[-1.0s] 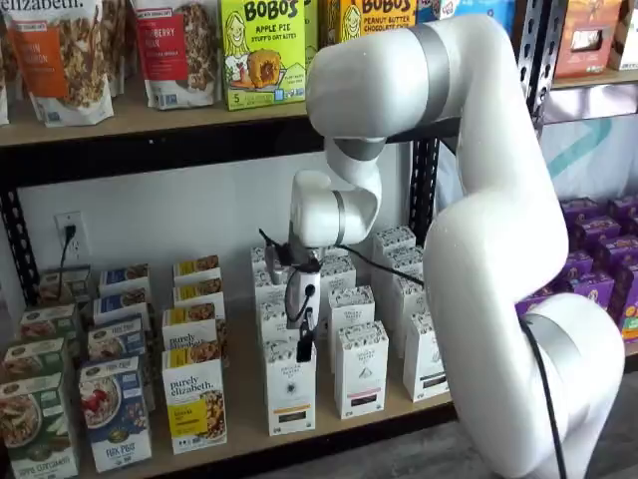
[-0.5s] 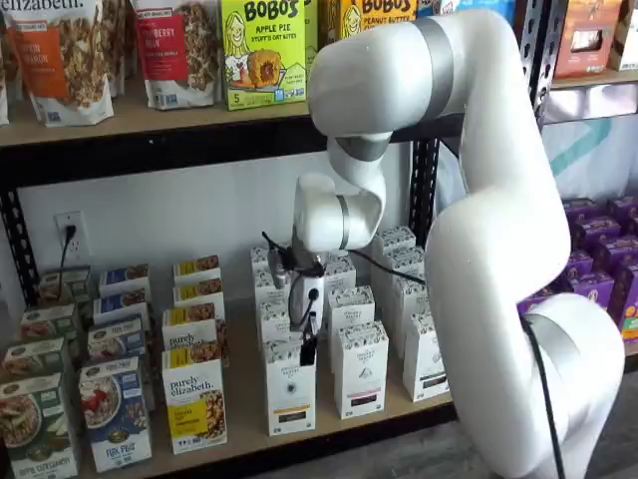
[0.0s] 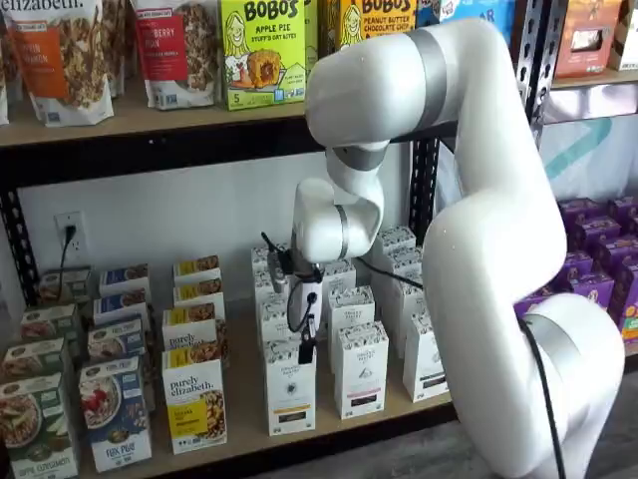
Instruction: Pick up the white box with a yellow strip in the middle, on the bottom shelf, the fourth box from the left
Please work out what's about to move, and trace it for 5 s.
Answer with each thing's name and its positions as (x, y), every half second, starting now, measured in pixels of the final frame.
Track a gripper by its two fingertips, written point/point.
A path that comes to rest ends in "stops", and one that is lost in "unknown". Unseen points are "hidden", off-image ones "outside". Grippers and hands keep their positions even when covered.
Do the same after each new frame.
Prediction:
gripper: (305, 358)/(296, 326) (308, 355)/(298, 325) (305, 354)/(296, 325) (305, 357)/(296, 328) (305, 361)/(296, 332) (305, 366)/(297, 337) (306, 370)/(297, 342) (304, 372)/(296, 344) (303, 371)/(296, 348) stops

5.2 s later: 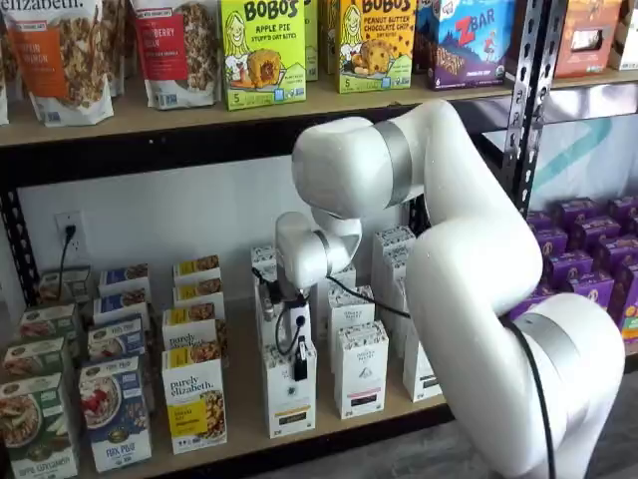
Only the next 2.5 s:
white box with yellow strip: (290, 389) (291, 389) (293, 393) (296, 396) (303, 397) (311, 399)
gripper: (300, 372)/(295, 354) (300, 371)/(295, 353) (303, 376)/(297, 357) (307, 378)/(301, 359) (311, 378)/(305, 358) (320, 380)/(313, 359)

